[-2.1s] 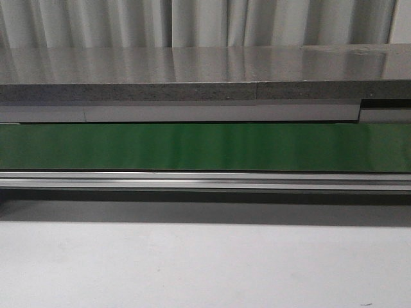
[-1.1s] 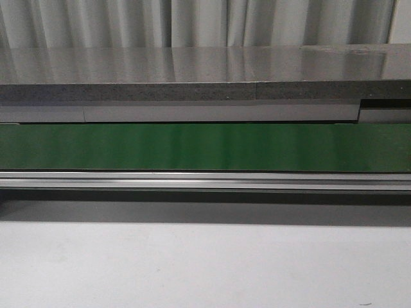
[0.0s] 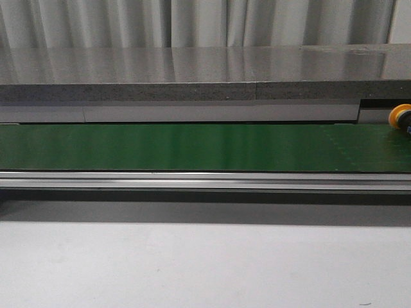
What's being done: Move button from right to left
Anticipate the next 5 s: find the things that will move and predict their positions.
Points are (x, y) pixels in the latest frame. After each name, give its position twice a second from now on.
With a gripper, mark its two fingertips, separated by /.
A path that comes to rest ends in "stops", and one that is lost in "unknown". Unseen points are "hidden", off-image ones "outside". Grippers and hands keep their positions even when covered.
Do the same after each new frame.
black push button with yellow cap: (407, 121) (392, 127) (366, 127) (338, 127) (311, 128) (284, 128) (257, 128) (231, 128) (206, 128) (180, 128) (154, 128)

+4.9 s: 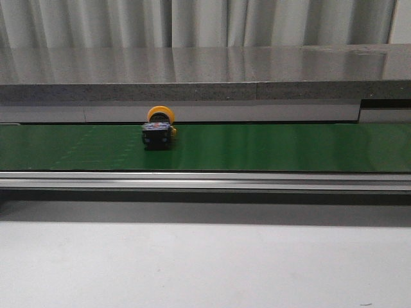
black push button with yellow cap: (159, 128) (132, 128) (107, 128) (81, 128) (53, 128) (33, 128) (29, 125) (45, 106) hidden hidden hidden
black robot gripper: outside outside outside outside (1, 99)/(58, 97) (5, 127)/(62, 125) (13, 133)/(43, 132) (30, 116)/(54, 115) outside outside outside

